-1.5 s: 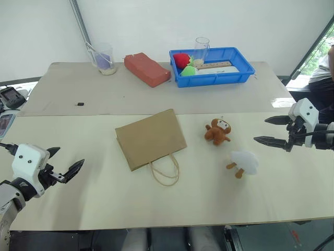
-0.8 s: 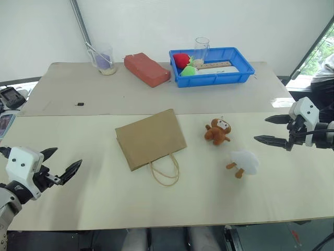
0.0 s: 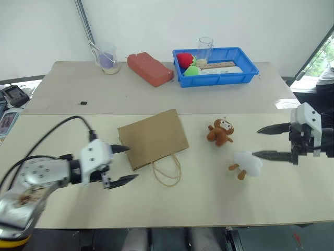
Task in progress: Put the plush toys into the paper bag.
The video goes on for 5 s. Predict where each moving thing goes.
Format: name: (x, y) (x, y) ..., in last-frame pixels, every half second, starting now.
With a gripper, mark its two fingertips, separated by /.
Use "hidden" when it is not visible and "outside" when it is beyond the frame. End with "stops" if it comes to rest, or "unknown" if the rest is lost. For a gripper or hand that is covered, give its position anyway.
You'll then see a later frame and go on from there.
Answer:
brown paper bag: (153, 139) (154, 139) (156, 139) (162, 133) (165, 133) (163, 133) (160, 126) (163, 128) (164, 131) stops
brown monkey plush: (220, 132) (221, 133) (222, 133) (221, 132) (221, 132) (218, 132) (217, 131) (220, 132) (219, 132) (221, 131) (211, 138)
left gripper: (130, 149)/(139, 175) (150, 155)/(155, 170) (170, 162)/(171, 166) (180, 135)/(180, 137) (188, 125)/(189, 127) (183, 103)/(184, 104) (184, 79)/(185, 81) (186, 105)/(187, 108) (189, 116)/(190, 118) stops
right gripper: (257, 132)/(252, 154) (249, 141)/(244, 166) (241, 151)/(236, 177) (208, 158)/(204, 172) (176, 147)/(173, 151) (169, 145)/(166, 149) (172, 143)/(168, 150) (185, 137)/(177, 147) (218, 129)/(204, 146) (223, 132)/(214, 142) (213, 139)/(210, 144)

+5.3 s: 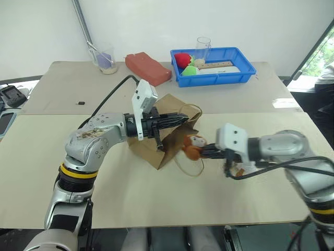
brown monkey plush: (194, 147) (185, 145) (176, 142) (173, 141) stops
white sheep plush: (245, 164) (247, 164) (249, 165) (249, 164) (237, 161) (204, 143) (186, 132) (178, 127) stops
left gripper: (188, 116)/(189, 118) (189, 115)/(190, 117) (189, 114)/(190, 116) (188, 116)/(189, 118) (188, 117)/(189, 119) (190, 110)/(191, 112) (191, 109)/(191, 110) (190, 106)/(191, 108) (189, 105)/(190, 107) (187, 105)/(188, 107) (185, 99)/(185, 100)
right gripper: (197, 149)/(195, 154) (203, 146)/(199, 159) (209, 143)/(203, 164) (229, 151)/(223, 166) (236, 156)/(232, 162) (203, 139)/(200, 143) (184, 128)/(181, 132) (192, 126)/(184, 138) (195, 146)/(187, 166) (187, 165)/(184, 175) (191, 157)/(190, 160)

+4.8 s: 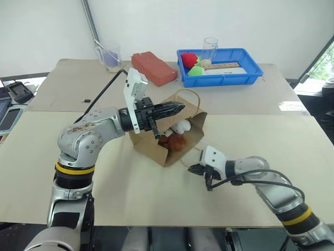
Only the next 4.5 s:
brown paper bag: (168, 130) (172, 130) (177, 130) (177, 129) (177, 129) (178, 129) (179, 130) (184, 135) (191, 141) (198, 147)
left gripper: (185, 105)/(185, 106) (185, 90)/(186, 92) (184, 79)/(185, 81) (156, 90)/(162, 102) (133, 111)/(142, 128) (144, 117)/(153, 134) (156, 123)/(165, 140) (163, 126)/(172, 141) (171, 128)/(177, 143) (179, 131)/(182, 145)
right gripper: (188, 168)/(187, 170) (195, 141)/(193, 144) (199, 123)/(196, 127) (207, 103)/(200, 122) (218, 86)/(207, 115) (216, 105)/(208, 134) (214, 124)/(210, 153) (224, 129)/(218, 158) (237, 138)/(229, 166) (250, 147)/(240, 175)

